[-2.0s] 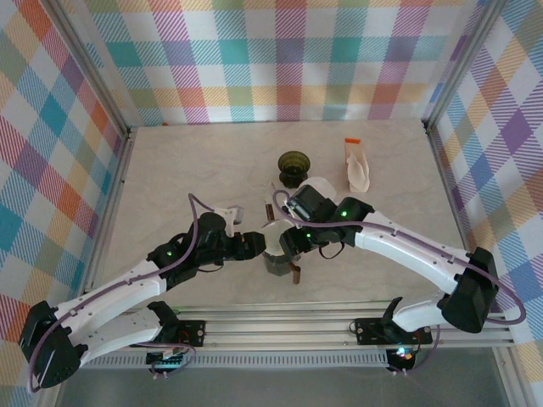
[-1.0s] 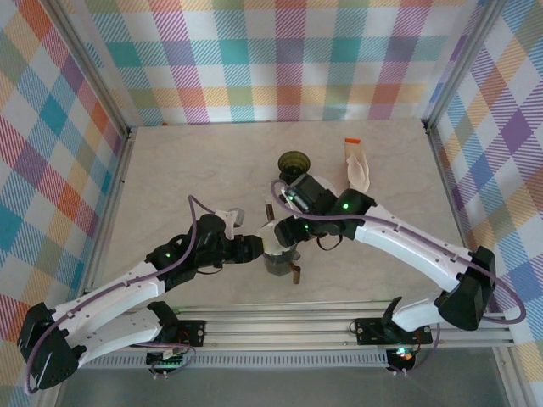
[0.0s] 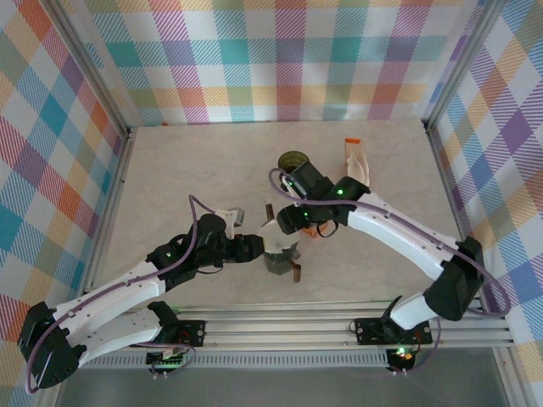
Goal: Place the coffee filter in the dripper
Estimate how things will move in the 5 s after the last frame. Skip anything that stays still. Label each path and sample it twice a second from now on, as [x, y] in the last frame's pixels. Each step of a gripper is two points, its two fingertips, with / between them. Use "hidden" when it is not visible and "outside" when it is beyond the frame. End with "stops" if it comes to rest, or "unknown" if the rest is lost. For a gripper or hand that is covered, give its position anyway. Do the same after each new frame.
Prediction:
robot's left gripper: [256, 245]/[265, 244] [256, 245]/[266, 244] [256, 245]/[266, 244] [256, 245]/[266, 244] [257, 245]/[267, 244] [257, 245]/[267, 244] [257, 244]/[268, 243] [254, 242]/[269, 241] [240, 232]/[256, 231] [207, 252]/[229, 244] [202, 258]/[222, 248]
robot's right gripper: [284, 223]/[303, 214] [286, 243]/[306, 232] [278, 234]/[299, 224] [277, 240]/[298, 229] [279, 242]/[299, 232] [280, 240]/[300, 229] [289, 227]/[312, 217] [298, 232]/[321, 223] [309, 238]/[332, 229] [311, 272]/[329, 264] [300, 281]/[312, 271]

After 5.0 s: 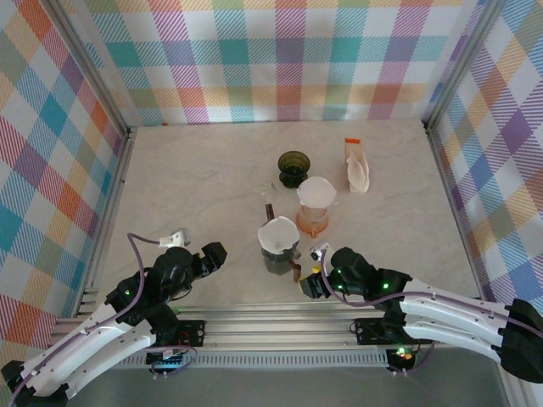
white paper filter: [278, 235] [278, 235] [278, 235] [277, 234] [268, 227] [256, 217] [236, 201] [218, 184] [210, 175] stops
grey glass carafe with dripper: [280, 253] [280, 253] [280, 253] [279, 251] [270, 244] [259, 236] [241, 220] [224, 203] [218, 194] stops
robot's left gripper: [202, 258]/[222, 248] [203, 259]/[225, 248] [205, 258]/[227, 247] [206, 259]/[228, 248] [205, 259]/[228, 247] [204, 258]/[226, 247] [195, 257]/[216, 246] [191, 258]/[212, 247] stops
robot's right gripper: [300, 281]/[312, 271] [296, 280]/[306, 269] [295, 281]/[303, 272] [293, 279]/[298, 273] [288, 274]/[292, 269] [277, 263]/[281, 258] [257, 245]/[260, 240] [236, 222]/[241, 217] [229, 217]/[239, 210] [237, 231]/[249, 221] [254, 216]/[272, 209]

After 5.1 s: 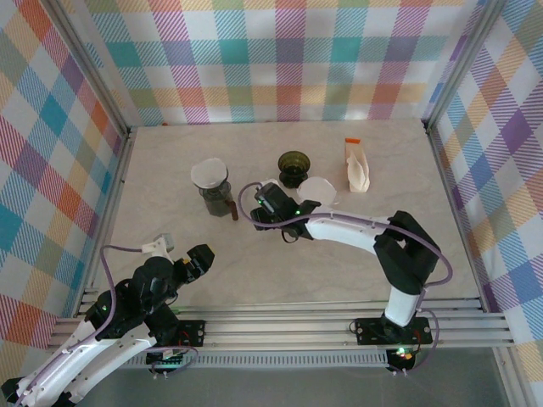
clear glass carafe with wooden handle: [262, 192] [262, 192] [263, 196] [272, 237] [282, 246] [291, 255] stops
robot's left gripper: [189, 260]/[211, 248] [190, 261]/[211, 249] [190, 262]/[211, 250] [191, 262]/[213, 250] [196, 264]/[217, 252] [203, 262]/[225, 252] [204, 260]/[227, 252] stops
robot's right gripper: [258, 214]/[277, 207] [263, 205]/[279, 200] [267, 209]/[272, 206] [279, 251]/[284, 247] [301, 273]/[307, 269] [295, 273]/[313, 262] [284, 206]/[304, 199] [304, 150]/[322, 151] [303, 163]/[317, 164] [301, 163]/[314, 164] [303, 167]/[308, 168]

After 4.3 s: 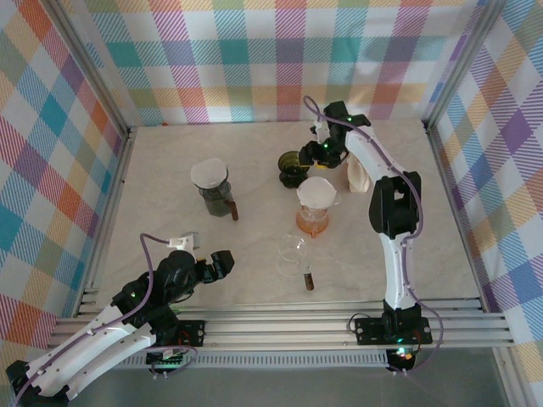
olive green dripper: [294, 168] [291, 166] [288, 163] [285, 161] [270, 159] [279, 196] [287, 234] [290, 242] stops
robot's right gripper: [302, 165]/[316, 166] [302, 167]/[311, 168] [305, 168]/[305, 168] [297, 158]/[297, 158] [278, 139]/[278, 139] [297, 199]/[297, 199] [303, 226]/[303, 226] [306, 232]/[306, 232] [309, 233]/[309, 233] [301, 234]/[319, 233] [313, 223]/[335, 220]

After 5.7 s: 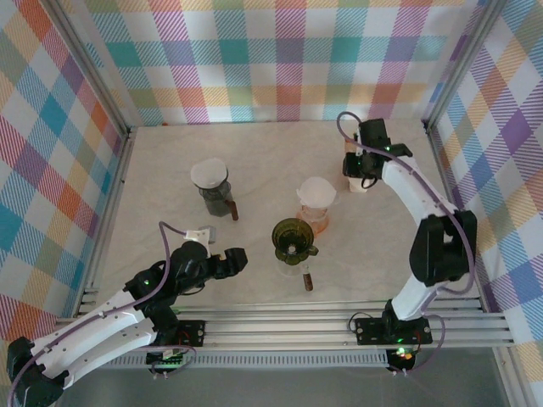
white paper filter: [357, 172] [357, 172] [357, 172] [358, 171] [358, 171] [359, 170] [359, 169] [357, 166] [338, 190] [310, 226] [306, 235]
robot's right gripper: [348, 169]/[357, 169] [351, 164]/[358, 163] [353, 163]/[359, 161] [354, 162]/[359, 161] [356, 158]/[362, 157] [357, 162]/[362, 161] [357, 163]/[357, 163] [366, 150]/[366, 150] [349, 183]/[349, 183] [321, 222]/[321, 222] [317, 230]/[317, 230]

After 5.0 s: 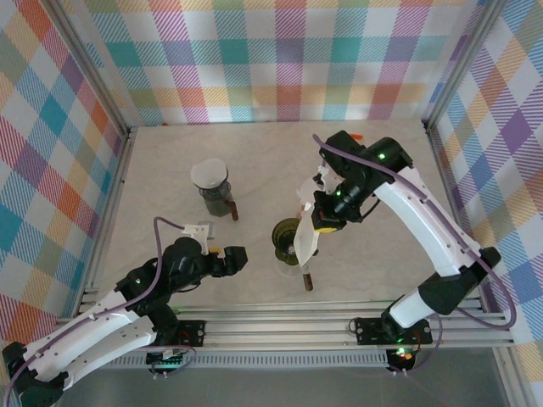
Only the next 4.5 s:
white paper filter: [306, 235] [300, 229] [303, 227] [299, 232] [301, 232] [300, 232] [295, 231] stops
robot's left gripper: [221, 250]/[245, 251] [242, 225]/[265, 229] [265, 220]/[286, 226] [261, 220]/[280, 225] [269, 222]/[290, 231] [272, 231]/[293, 241] [269, 230]/[290, 240] [265, 231]/[287, 240] [260, 226]/[284, 233] [259, 231]/[280, 236]
robot's right gripper: [317, 230]/[317, 230] [310, 220]/[310, 220] [307, 218]/[309, 218] [299, 214]/[315, 213] [319, 223]/[336, 222] [320, 220]/[335, 219] [303, 222]/[315, 218] [303, 226]/[303, 226] stops

